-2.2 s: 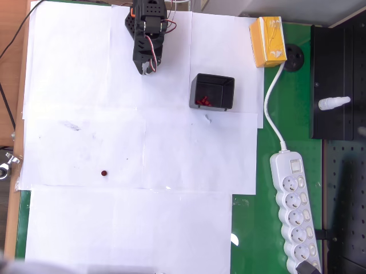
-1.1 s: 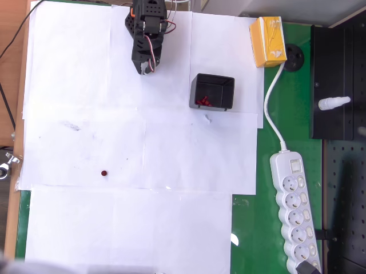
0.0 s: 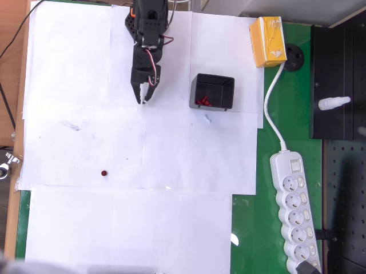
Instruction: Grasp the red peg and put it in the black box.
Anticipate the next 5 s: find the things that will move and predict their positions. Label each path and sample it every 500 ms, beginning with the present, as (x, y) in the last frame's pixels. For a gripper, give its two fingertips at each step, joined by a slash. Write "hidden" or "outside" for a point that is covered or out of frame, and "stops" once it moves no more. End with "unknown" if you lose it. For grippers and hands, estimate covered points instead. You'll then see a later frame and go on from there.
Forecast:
black robot gripper: (140, 104)/(144, 103) (138, 107)/(142, 107) (132, 108)/(136, 108) (123, 108)/(128, 109) (114, 110)/(124, 114) (107, 111)/(128, 118) (101, 113)/(133, 122) (99, 119)/(135, 127) (94, 133)/(130, 139) (93, 141)/(130, 147) (93, 149)/(130, 154)

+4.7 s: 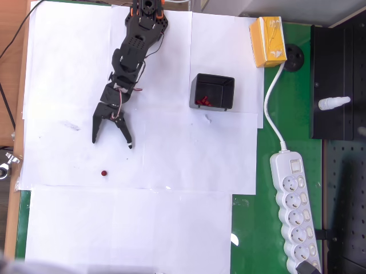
black robot gripper: (94, 143)/(131, 148) (92, 153)/(129, 158) (95, 167)/(132, 170) (94, 170)/(131, 173) (94, 173)/(131, 176) (96, 174)/(134, 176) (98, 175)/(134, 177) (97, 175)/(126, 179) (97, 175)/(115, 180) (99, 176)/(112, 179) (100, 176)/(108, 178)

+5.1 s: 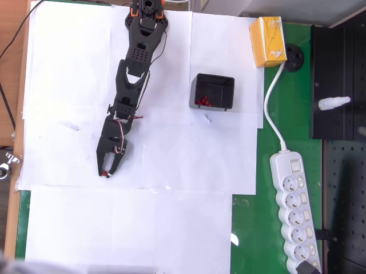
red peg: (105, 174) (104, 173) hidden hidden (210, 95) (210, 88) hidden hidden (200, 99) stops
black robot gripper: (100, 176)/(108, 178) (100, 175)/(107, 177) (115, 153)/(122, 155) (153, 124)/(160, 124) (207, 97)/(213, 93) (208, 90)/(213, 86) (211, 88)/(217, 83) (193, 88)/(199, 85) (169, 88)/(175, 87) (154, 83)/(158, 83) (139, 90)/(143, 90)

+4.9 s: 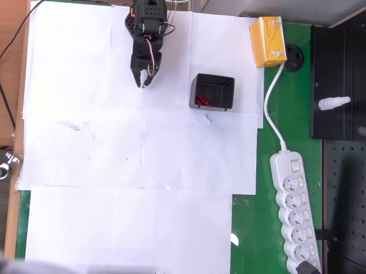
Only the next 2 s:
black robot gripper: (139, 87)/(144, 87) (137, 101)/(141, 101) (133, 102)/(136, 102) (134, 88)/(137, 88) (136, 73)/(140, 73)

